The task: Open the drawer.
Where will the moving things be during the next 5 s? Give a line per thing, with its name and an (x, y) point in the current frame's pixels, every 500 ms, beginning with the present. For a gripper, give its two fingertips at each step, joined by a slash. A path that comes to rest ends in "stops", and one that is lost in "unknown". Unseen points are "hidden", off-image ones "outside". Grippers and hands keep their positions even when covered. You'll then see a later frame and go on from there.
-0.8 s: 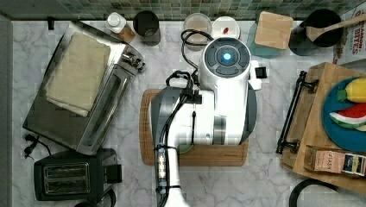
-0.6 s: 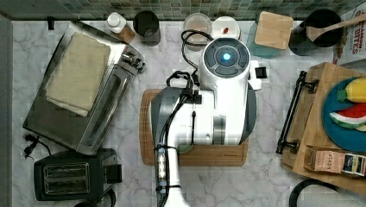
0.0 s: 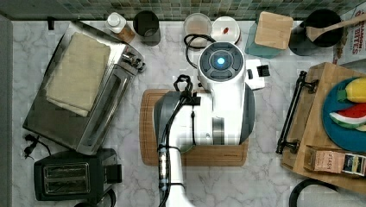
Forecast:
wooden drawer with black handle: (336, 128) (336, 128) (336, 128) (336, 128) (336, 128) (336, 128) (336, 128) (336, 128) (336, 128) (334, 127) (326, 124)
gripper: (236, 101)/(213, 85) (254, 99)/(227, 90) (285, 98)/(258, 88) (317, 93)/(289, 83) (321, 97)/(293, 87) (311, 99)/(284, 90) (302, 112)/(277, 103) (297, 113)/(273, 105) (296, 112)/(273, 104) (295, 112)/(272, 104) (286, 108)/(265, 97)

